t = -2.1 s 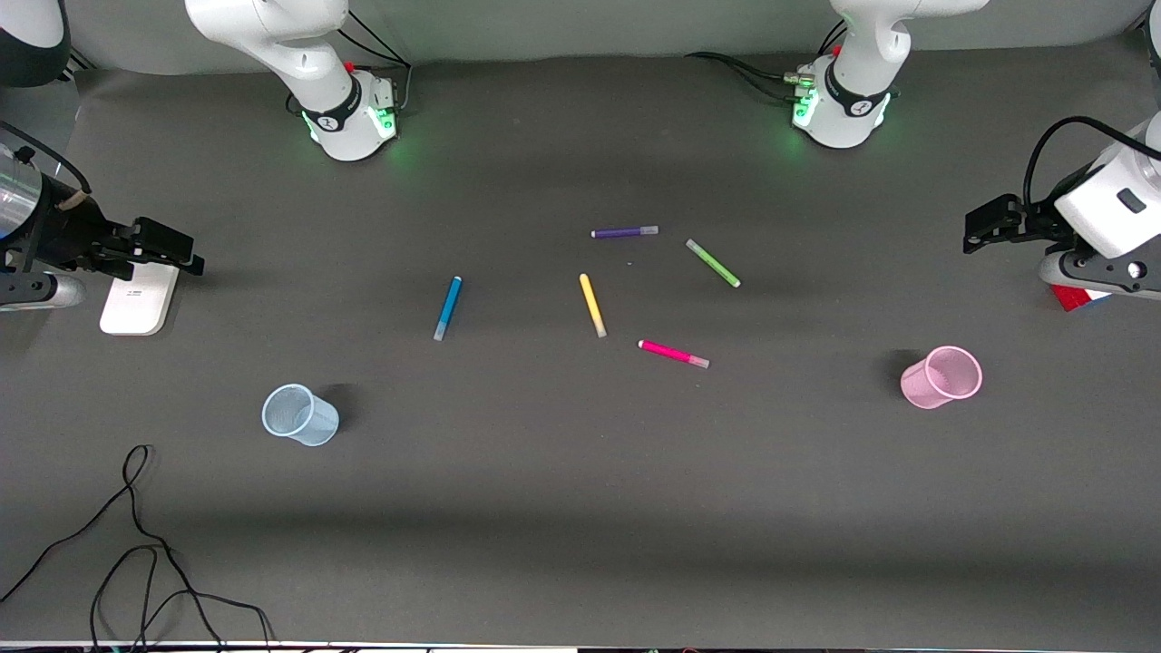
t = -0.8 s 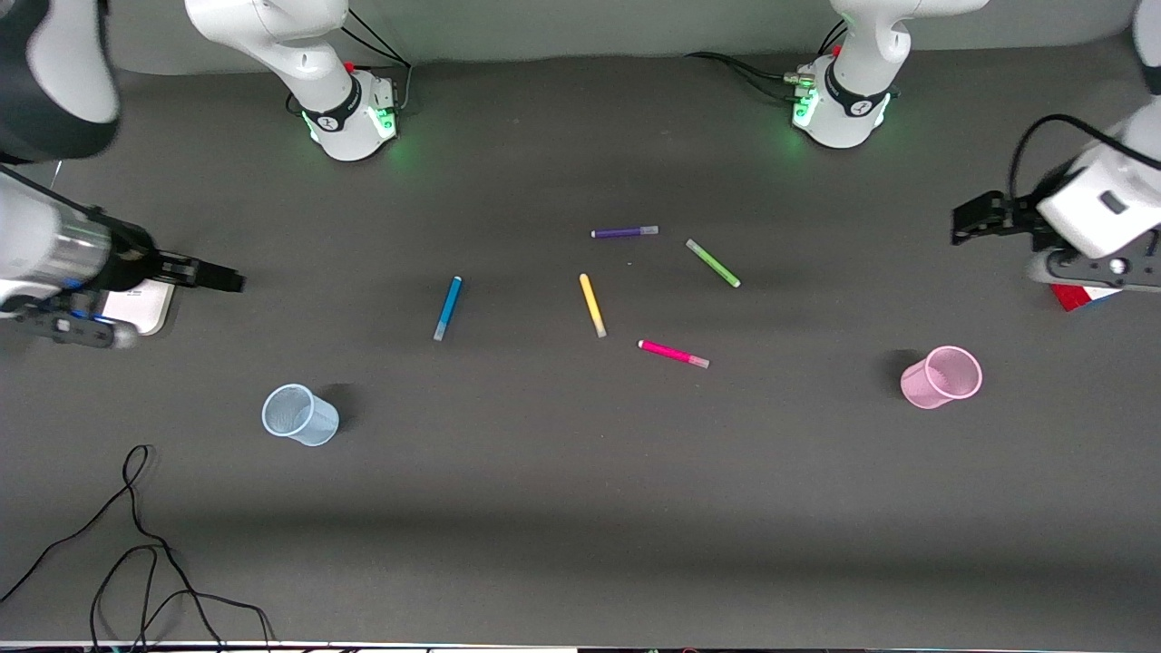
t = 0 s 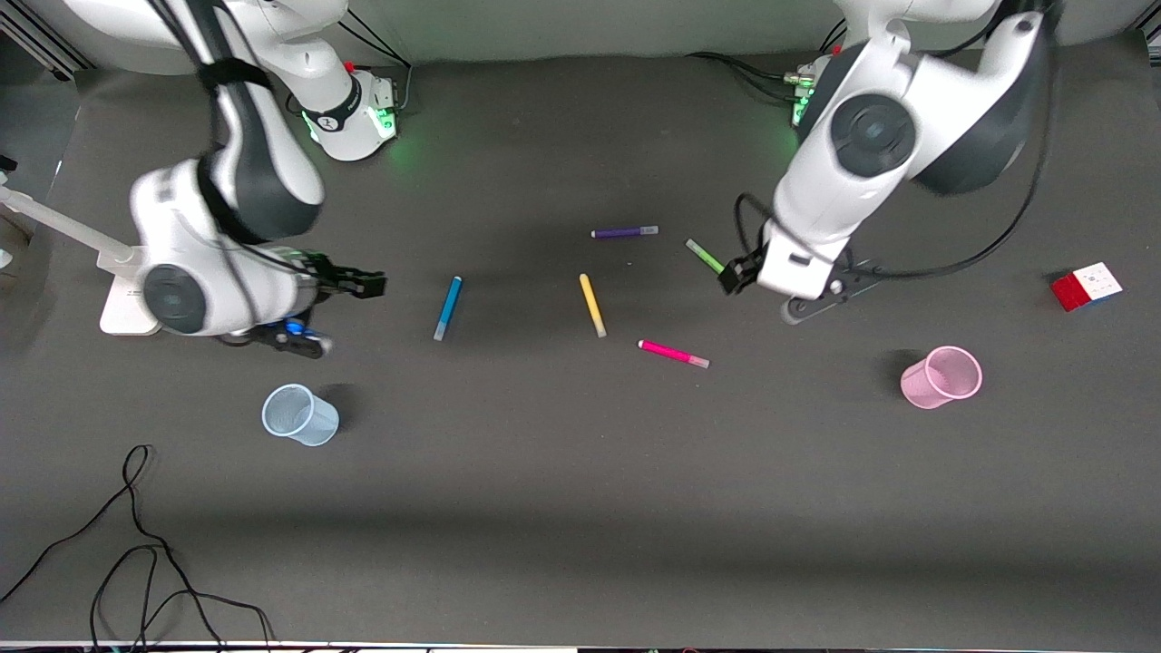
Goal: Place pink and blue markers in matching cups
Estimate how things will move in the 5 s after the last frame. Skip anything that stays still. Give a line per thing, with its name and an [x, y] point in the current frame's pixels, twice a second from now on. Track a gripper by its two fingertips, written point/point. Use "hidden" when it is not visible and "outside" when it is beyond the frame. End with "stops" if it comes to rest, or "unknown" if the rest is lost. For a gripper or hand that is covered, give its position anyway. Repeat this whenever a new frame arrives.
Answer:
blue marker: [448, 308] [448, 308] [448, 308] [446, 310] [432, 319] [340, 323] [251, 327] [277, 352] [287, 365] [298, 371] [301, 384]
robot's left gripper: [737, 289]/[791, 262] [716, 337]/[743, 289] [692, 365]/[709, 318] [679, 380]/[694, 336] [672, 378]/[687, 336] [680, 371]/[686, 353] [682, 369]/[683, 368] [682, 375]/[684, 368] [677, 385]/[688, 353] [681, 374]/[684, 365] [694, 386]/[697, 378]
robot's right gripper: [328, 261]/[380, 277] [394, 264]/[439, 281] [419, 286]/[458, 302] [445, 284]/[467, 294] [450, 291]/[457, 295] [360, 291]/[368, 295] [257, 299]/[262, 306] [293, 325]/[298, 332] [295, 337]/[300, 343] [308, 343]/[312, 349] [311, 356]/[315, 363]

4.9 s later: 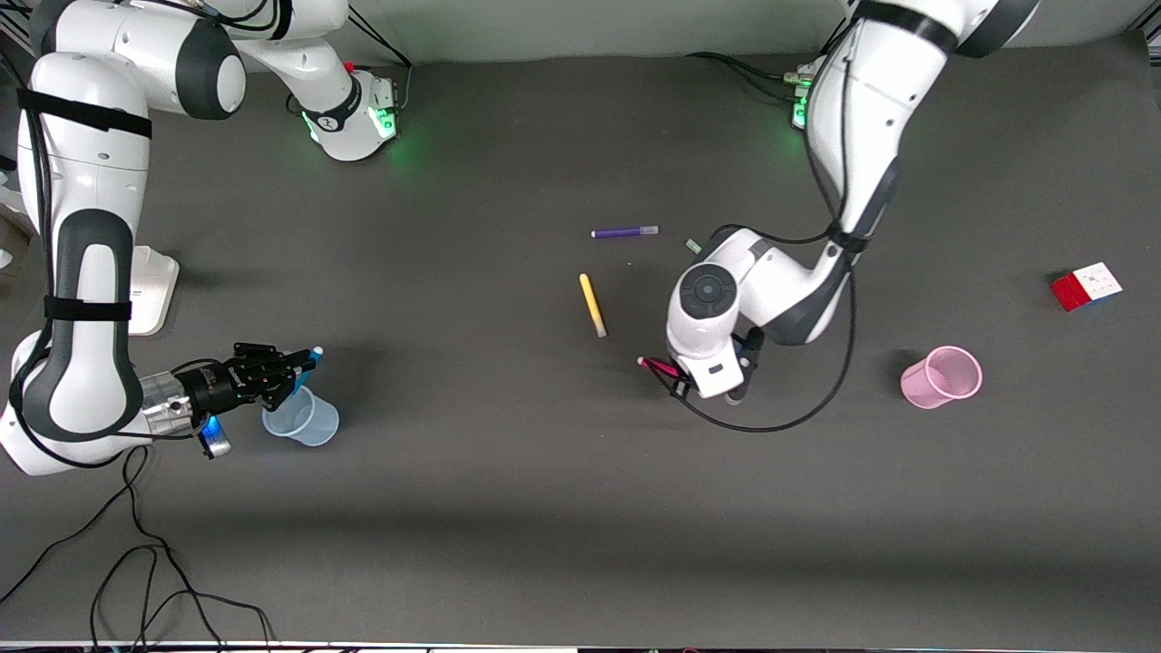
blue marker: [301, 379] [301, 410] stops
pink marker: [671, 372] [760, 355] [893, 321] [1007, 290] [978, 321] [958, 341] [949, 362] [943, 373] stops
robot's left gripper: [686, 383]/[689, 375] [778, 375]/[783, 367] [924, 331]/[933, 326] [1002, 308]/[1013, 307] [973, 334]/[984, 333] [954, 354]/[964, 353] [948, 369]/[971, 368] [959, 380]/[1017, 377] [1024, 355]/[1096, 354] [1012, 288]/[1089, 291] [985, 246]/[1065, 252]
robot's right gripper: [311, 355]/[315, 361] [306, 361]/[317, 379] [259, 361]/[283, 398] [143, 325]/[180, 350] [52, 271]/[102, 287] [89, 246]/[148, 253] [113, 215]/[176, 219] [114, 220]/[177, 224] [103, 224]/[167, 227] [105, 232]/[168, 236] [104, 235]/[167, 238]

